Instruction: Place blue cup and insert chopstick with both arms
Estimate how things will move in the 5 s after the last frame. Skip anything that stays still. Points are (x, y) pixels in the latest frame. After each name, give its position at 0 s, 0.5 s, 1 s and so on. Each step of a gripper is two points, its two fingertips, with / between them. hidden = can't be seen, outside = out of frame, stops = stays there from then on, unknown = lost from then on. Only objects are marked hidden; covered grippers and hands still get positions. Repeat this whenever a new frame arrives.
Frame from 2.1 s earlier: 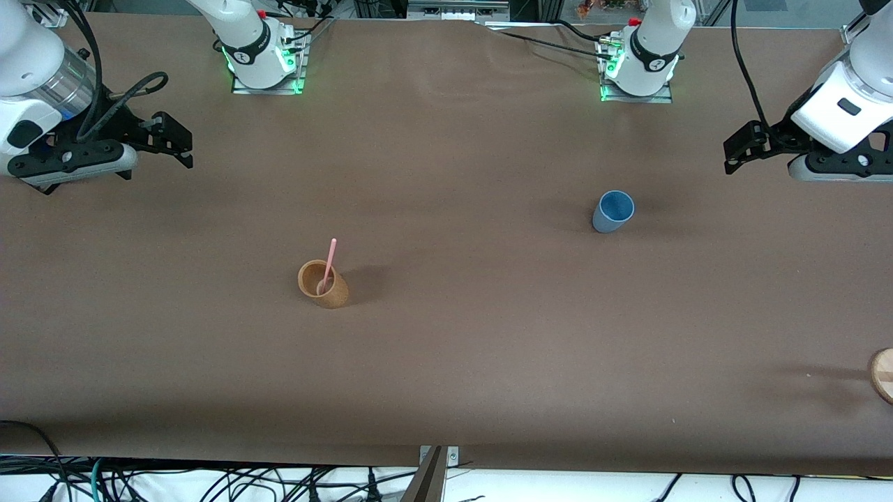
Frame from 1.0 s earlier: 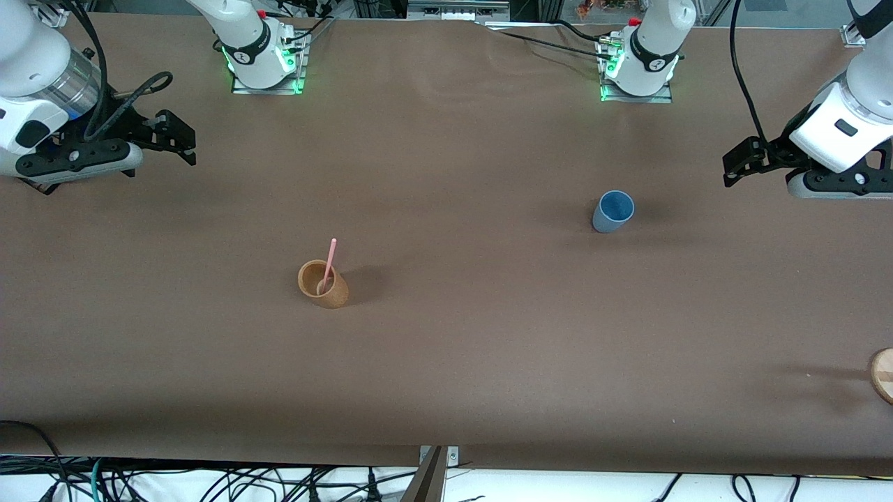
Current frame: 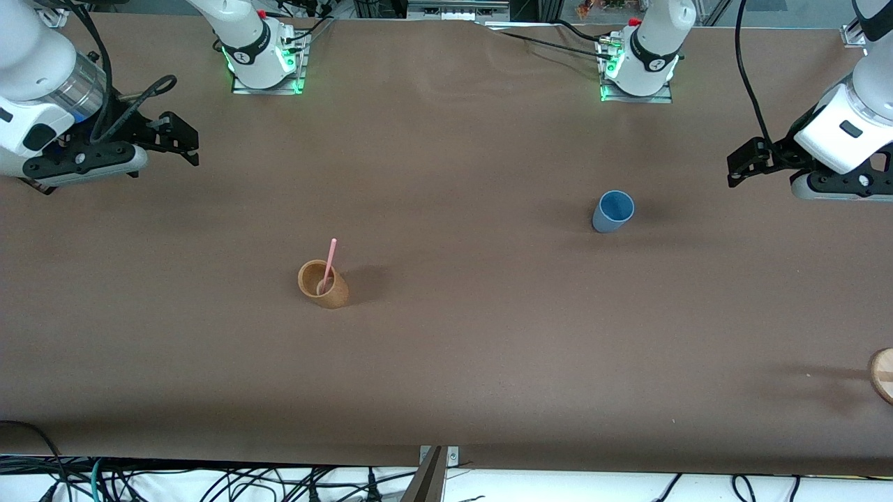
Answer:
robot's left gripper: (732, 181)/(789, 182) (732, 181)/(789, 183) (732, 181)/(789, 183) (732, 181)/(789, 183) (732, 181)/(789, 183) (732, 181)/(789, 183) (731, 182)/(787, 184) (715, 187)/(769, 189) (697, 202)/(747, 205) (657, 208)/(702, 213) (627, 209)/(665, 218)
robot's right gripper: (139, 172)/(194, 162) (140, 172)/(195, 162) (140, 172)/(195, 162) (142, 173)/(196, 163) (142, 175)/(197, 164) (196, 205)/(244, 198) (277, 220)/(314, 227) (307, 224)/(336, 241) (312, 238)/(337, 258) (323, 248)/(343, 265) (337, 254)/(342, 258)

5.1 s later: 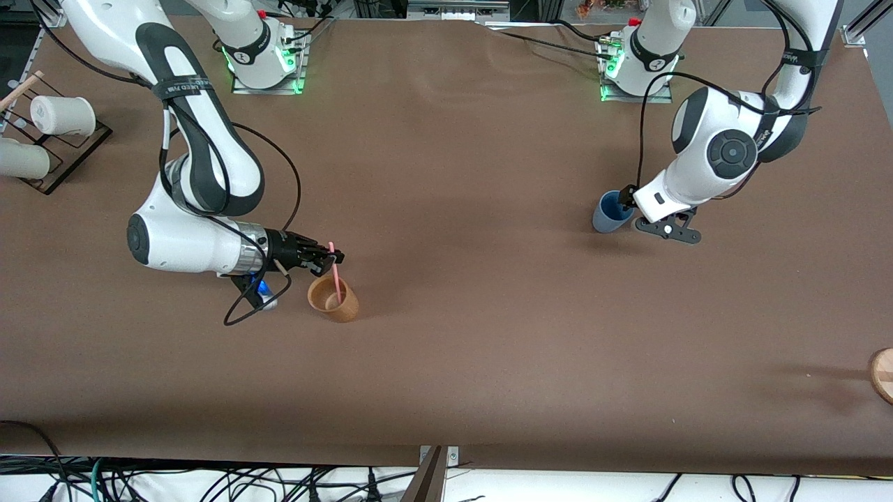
blue cup: (613, 211) (613, 211) hidden hidden hidden hidden (460, 206) stops
pink chopstick: (336, 278) (336, 275) (336, 260) (335, 243) (335, 226) (354, 221) (372, 217) (427, 203) (470, 195) (476, 189) (468, 181)
robot's left gripper: (627, 206)/(662, 215) (627, 207)/(641, 211) (616, 210)/(618, 211) (528, 190)/(530, 190) (470, 198)/(473, 198) (465, 202)/(484, 204) (499, 184)/(543, 188) (586, 184)/(638, 190) (711, 165)/(767, 172) (729, 164)/(784, 174) (722, 157)/(777, 168)
robot's right gripper: (338, 255)/(341, 257) (338, 252)/(340, 254) (333, 232)/(336, 234) (326, 205)/(328, 207) (335, 197)/(337, 200) (346, 198)/(348, 201) (370, 192)/(372, 195) (436, 176)/(438, 180) (486, 177)/(487, 180) (488, 169)/(490, 172) (478, 158)/(480, 162)

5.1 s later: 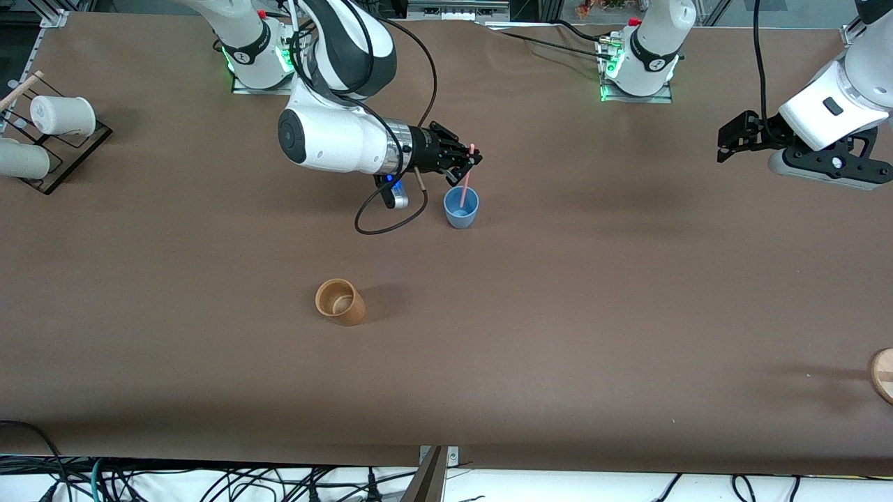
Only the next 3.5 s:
robot's right gripper: (477, 155)/(478, 159) (474, 152)/(476, 155) (469, 150)/(479, 171) (440, 164)/(459, 197) (333, 190)/(365, 209) (192, 191)/(242, 188) (141, 177)/(197, 168) (143, 176)/(199, 166)

